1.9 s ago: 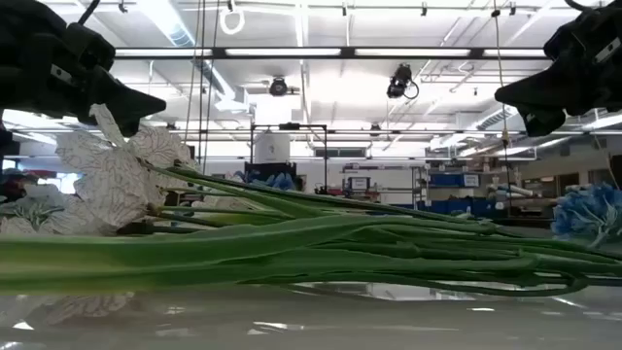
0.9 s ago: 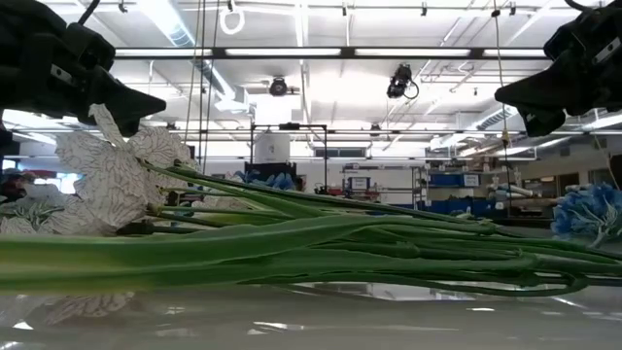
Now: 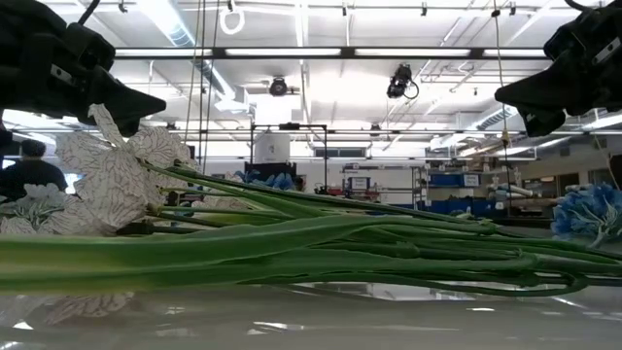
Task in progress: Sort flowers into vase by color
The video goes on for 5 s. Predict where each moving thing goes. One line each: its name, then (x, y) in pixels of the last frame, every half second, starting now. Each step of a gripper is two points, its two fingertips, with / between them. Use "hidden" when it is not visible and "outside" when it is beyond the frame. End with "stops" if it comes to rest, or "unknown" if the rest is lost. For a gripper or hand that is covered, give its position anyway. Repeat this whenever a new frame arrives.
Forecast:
robot's left gripper: (162, 108)/(162, 108) (162, 108)/(162, 108) (162, 108)/(162, 107) (163, 104)/(163, 104) (168, 95)/(168, 94) (175, 78)/(175, 77) (173, 56)/(173, 55) (203, 54)/(203, 53) (219, 80)/(221, 75) (211, 107)/(215, 98) (212, 119)/(218, 107)
robot's right gripper: (496, 96)/(495, 98) (496, 96)/(495, 98) (496, 96)/(495, 98) (496, 96)/(495, 98) (492, 69)/(490, 71) (486, 47)/(485, 50) (458, 54)/(458, 55) (399, 77)/(400, 79) (431, 119)/(450, 129) (531, 173)/(575, 172) (604, 204)/outside

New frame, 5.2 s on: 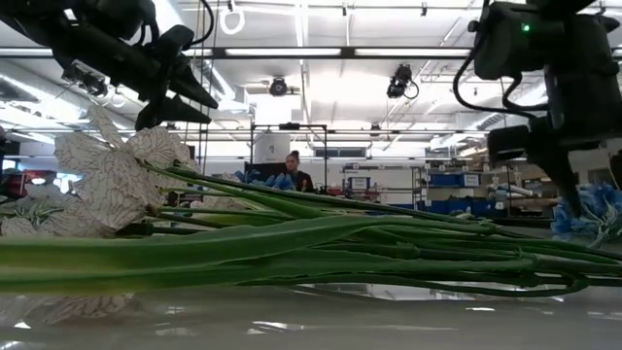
blue flower with stem: (593, 218) (589, 219) (571, 215) (506, 187) (429, 121) (386, 51) (382, 15) (376, 15) (371, 20) (370, 21) hidden
robot's left gripper: (212, 121)/(218, 107) (210, 123)/(217, 109) (212, 105)/(215, 91) (216, 72)/(215, 56) (225, 66)/(224, 49) (277, 66)/(279, 47) (359, 20)/outside (379, 4)/outside outside outside outside
robot's right gripper: (581, 216)/outside (572, 232)/outside (589, 241)/(597, 241) (481, 190)/(483, 190) (418, 132)/(420, 133) (388, 60)/(389, 62) outside outside outside outside outside

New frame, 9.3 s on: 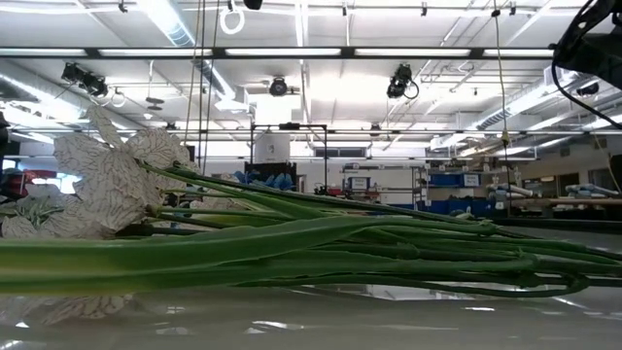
robot's left gripper: outside outside outside outside outside outside outside (292, 87)/(301, 74) (279, 198)/(291, 193) (282, 215)/(291, 214) (281, 226)/(286, 226)
robot's right gripper: outside outside outside outside/(598, 26) outside outside (364, 39)/(375, 54) (379, 71)/(392, 83) (381, 80)/(394, 91) stops

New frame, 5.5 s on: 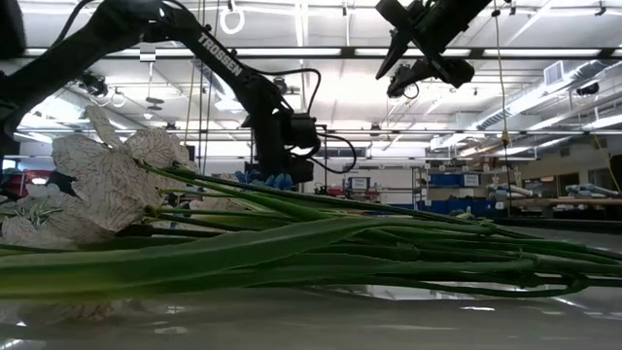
flower with thin green stem: hidden (342, 73) (349, 38) (349, 22) (350, 47) (359, 31) (400, 31) (529, 58) hidden hidden hidden
robot's left gripper: (283, 225)/(283, 225) (312, 134)/(312, 134) (341, 40)/(341, 39) (350, 24)/(350, 23) (317, 3)/outside outside stops
robot's right gripper: (378, 78)/(391, 90) (373, 70)/(385, 83) (352, 11)/(361, 29) (352, 12)/(353, 13) (356, 5)/(357, 5) outside outside (465, 5)/(465, 6) (567, 15)/(566, 16) outside outside

